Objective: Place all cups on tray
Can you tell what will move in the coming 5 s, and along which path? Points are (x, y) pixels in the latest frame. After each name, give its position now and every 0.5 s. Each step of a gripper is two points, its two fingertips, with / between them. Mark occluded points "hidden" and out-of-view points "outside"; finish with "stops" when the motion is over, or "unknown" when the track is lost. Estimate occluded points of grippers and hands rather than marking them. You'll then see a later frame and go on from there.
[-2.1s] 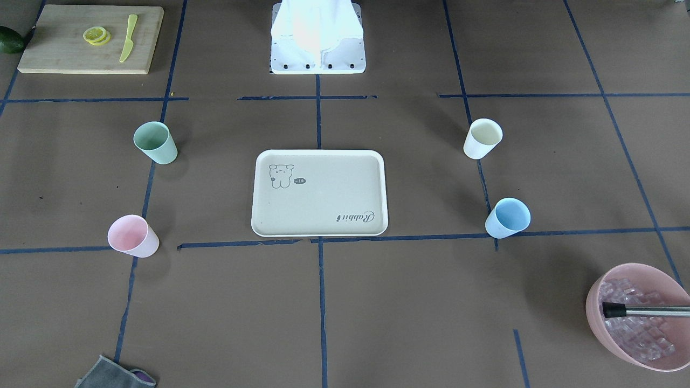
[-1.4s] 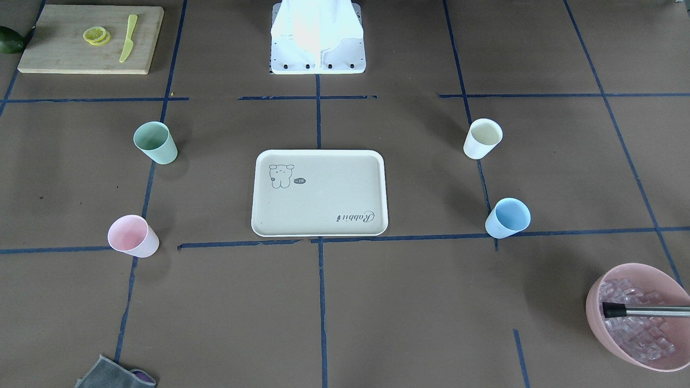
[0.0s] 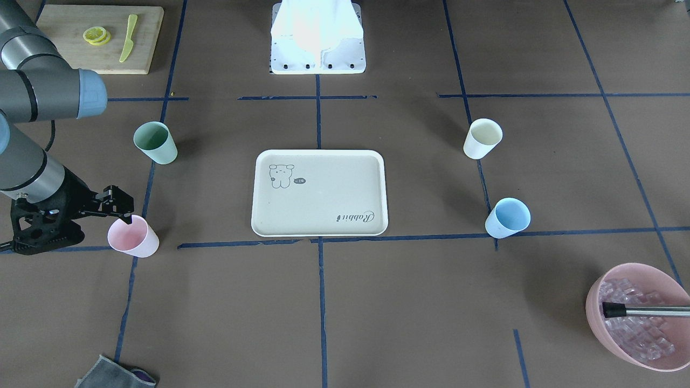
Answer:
pink cup: (133, 236) (139, 234) (146, 233) (169, 227) (215, 217) (261, 207) (276, 206) (270, 208) stops
robot's left gripper: outside outside outside outside outside outside outside outside outside (655, 154)/(613, 150) (565, 136)/(527, 138)
robot's right gripper: (129, 220)/(81, 231) (130, 230)/(87, 240) (134, 231)/(108, 237) (145, 237)/(143, 237) (211, 221)/(209, 221) (262, 202)/(261, 202) (261, 204)/(260, 204) (260, 207)/(247, 206) (244, 209)/(204, 207) (131, 223)/(83, 229) (41, 213)/outside

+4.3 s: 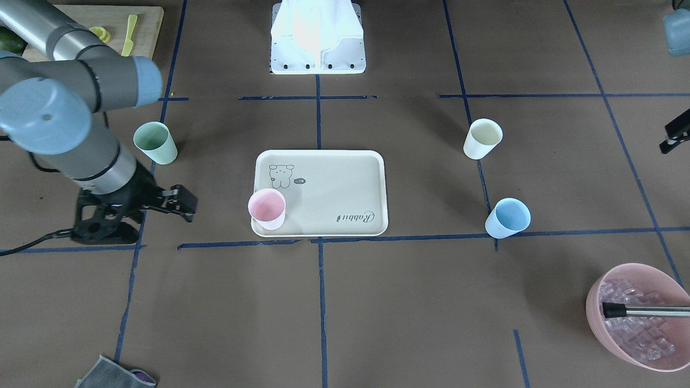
cream cup: (482, 139) (482, 139) (482, 139) (482, 139) (482, 139) (464, 137) (423, 134) (391, 145) (368, 153) stops
robot's left gripper: outside/(662, 151) (597, 142)/(557, 141) (537, 132)/(502, 135) (521, 132)/(488, 136) (507, 137)/(485, 140) (487, 139)/(485, 140) (436, 133)/(435, 133) (383, 140)/(382, 140) (379, 150)/(378, 150) (392, 147)/(375, 153) (452, 133)/(415, 140)
robot's right gripper: (188, 218)/(142, 220) (64, 220)/(14, 230) (36, 210)/outside (35, 209)/outside (34, 209)/outside (35, 210)/outside (35, 210)/outside (35, 210)/outside (36, 211)/outside (39, 204)/outside (74, 161)/(27, 166)

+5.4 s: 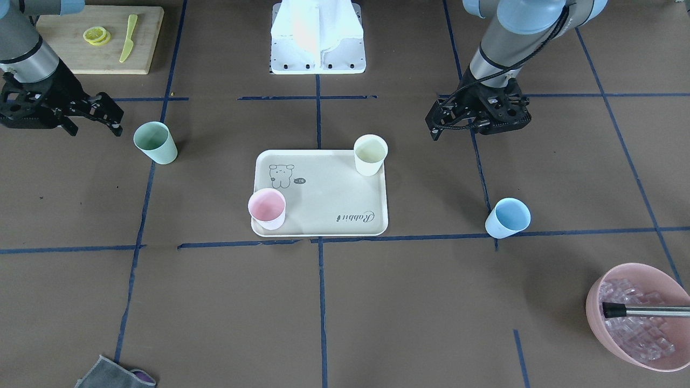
green cup: (155, 142) (155, 142) (160, 142) (175, 140) (190, 138) (213, 142) (239, 148) (266, 154) stops
robot's left gripper: (471, 132)/(434, 138) (472, 131)/(435, 137) (472, 131)/(435, 137) (472, 131)/(435, 137) (472, 131)/(435, 137) (472, 132)/(435, 138) (472, 131)/(435, 138) (472, 131)/(435, 138) (472, 132)/(435, 138) (497, 145)/(458, 150) (556, 182)/(515, 188)
robot's right gripper: (118, 134)/(76, 134) (143, 125)/(104, 124) (151, 132)/(116, 132) (150, 137)/(134, 137) (166, 137)/(165, 137) (223, 134)/(222, 134) (260, 147)/(259, 147) (261, 148)/(258, 148) (265, 155)/(235, 148) (186, 180)/(142, 177) (71, 186)/(21, 191)

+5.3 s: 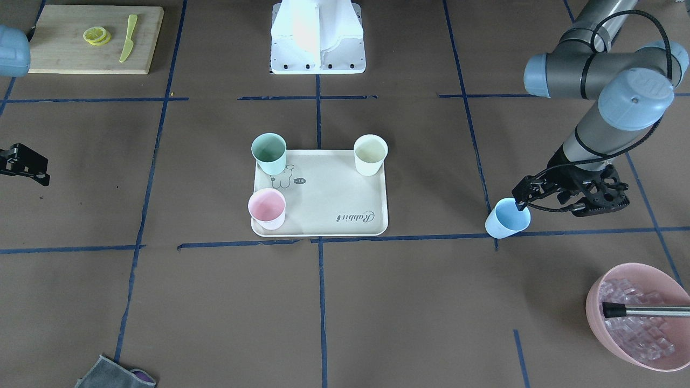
blue cup: (508, 218) (504, 218) (500, 218) (489, 218) (431, 211) (374, 205) (366, 203) stops
robot's left gripper: (559, 202)/(519, 208) (547, 213)/(510, 218) (529, 213)/(505, 216) (507, 217)/(506, 218) (432, 206)/(431, 206) (380, 199)/(378, 200) (387, 196)/(370, 203) (480, 189)/(441, 197) (615, 187)/(572, 183) outside/(677, 151) outside/(689, 134)
robot's right gripper: (47, 182)/outside (43, 181)/outside (43, 181)/outside (43, 181)/outside (43, 181)/outside (42, 181)/outside (42, 181)/outside (26, 178)/outside outside outside outside

